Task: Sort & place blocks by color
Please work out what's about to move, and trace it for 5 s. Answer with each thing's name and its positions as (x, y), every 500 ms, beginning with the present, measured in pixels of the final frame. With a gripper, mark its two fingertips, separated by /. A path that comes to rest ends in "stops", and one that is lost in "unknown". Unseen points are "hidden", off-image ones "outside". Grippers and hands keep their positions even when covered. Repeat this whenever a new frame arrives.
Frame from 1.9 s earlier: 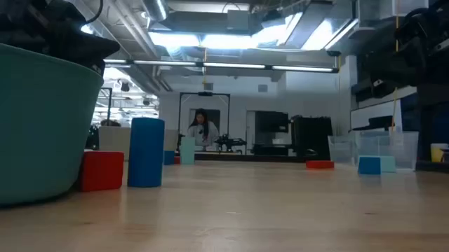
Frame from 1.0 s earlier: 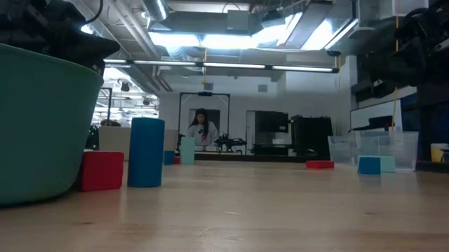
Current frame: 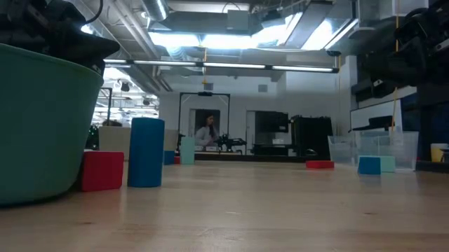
robot's right gripper: (361, 66)/(360, 67) (361, 66)/(360, 67) (361, 66)/(360, 67) (361, 66)/(360, 67) (361, 66)/(360, 67) (361, 66)/(360, 67) outside outside outside (364, 40)/(382, 59) (381, 108)/(407, 109)

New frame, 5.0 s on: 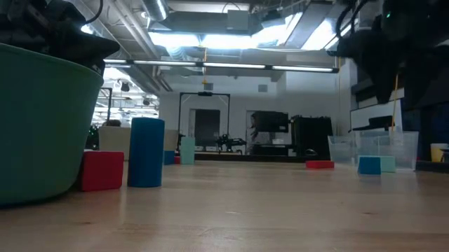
blue cube block: (369, 165) (369, 165) (370, 165) (372, 166) (372, 166) (370, 165) (368, 165) (365, 153) (362, 139) (361, 135) (360, 132)
robot's right gripper: (381, 108)/(407, 109) (371, 146)/(373, 143) (370, 171)/(367, 166) (374, 178)/(370, 172) (372, 178)/(371, 174) (370, 166)/(369, 165) (366, 157)/(366, 157) (371, 152)/(371, 152) (346, 105)/(346, 105) (341, 75)/(341, 75) (375, 102)/(375, 102)

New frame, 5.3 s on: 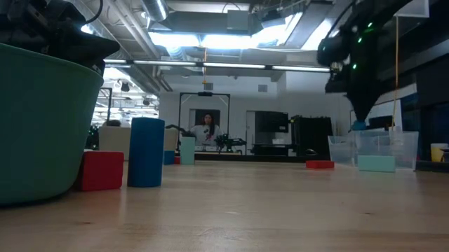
blue cube block: (359, 130) (365, 152) (363, 160) stops
robot's right gripper: (361, 124)/(361, 124) (364, 144)/(364, 144) (361, 156)/(361, 156) (357, 141)/(359, 140) (310, 68)/(317, 81) (303, 1)/(302, 28) outside/(298, 18) (304, 4)/(300, 14) (303, 8)/(303, 9) (311, 31)/(311, 31) (336, 29)/(336, 29)

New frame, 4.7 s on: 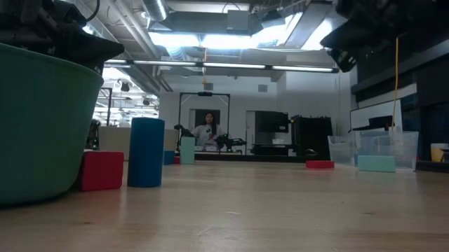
robot's left gripper: (124, 50)/(124, 50) (125, 51)/(125, 51) (128, 22)/(128, 22) outside (141, 22)/(140, 11) (149, 49)/(156, 39) (132, 107)/(145, 104) (148, 136)/(164, 134) (158, 147)/(175, 145) (157, 162)/(174, 161) (158, 162)/(172, 161)
robot's right gripper: (322, 42)/(322, 42) (338, 31)/(338, 31) (336, 33)/(336, 33) (335, 34)/(335, 34) stops

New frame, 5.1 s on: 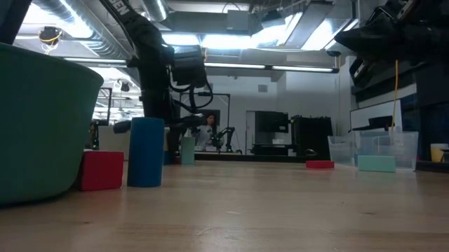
blue rectangular block: (162, 157) hidden (153, 85) (171, 13) (172, 1) (187, 1) (195, 1) (198, 1) (198, 2) (198, 3) (207, 5)
robot's left gripper: (158, 162)/(170, 161) (151, 161)/(155, 161) (158, 88)/(161, 87) (174, 23)/(174, 16) outside (202, 6)/outside (203, 4)/outside (203, 5)/outside (202, 4)/outside (205, 13)/outside (197, 26)/outside
robot's right gripper: (334, 37)/(334, 37) (335, 37)/(334, 37) (333, 29)/(333, 29) (310, 1)/(309, 2) outside outside outside/(209, 6) outside/(200, 4) (206, 2)/(201, 5) (206, 4)/(202, 7) (217, 11)/(212, 13)

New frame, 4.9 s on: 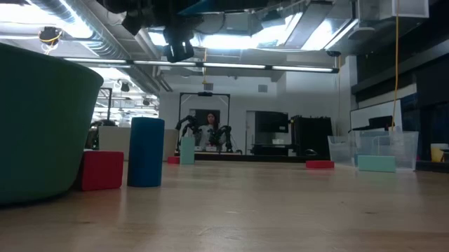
blue rectangular block: (200, 5) (234, 4) (268, 2) (304, 17) (355, 75) (368, 134) (365, 151) (365, 158) stops
robot's left gripper: (202, 20)/outside (185, 34)/(184, 15) outside (190, 3)/outside stops
robot's right gripper: (211, 9)/(205, 11) (277, 27)/(274, 31) outside/(292, 11) outside/(292, 9) (362, 74)/(370, 74) (369, 134)/(377, 133) (352, 147)/(359, 146) (349, 153)/(357, 151) (349, 153)/(358, 151) (347, 123)/(358, 122) (310, 32)/(314, 47)

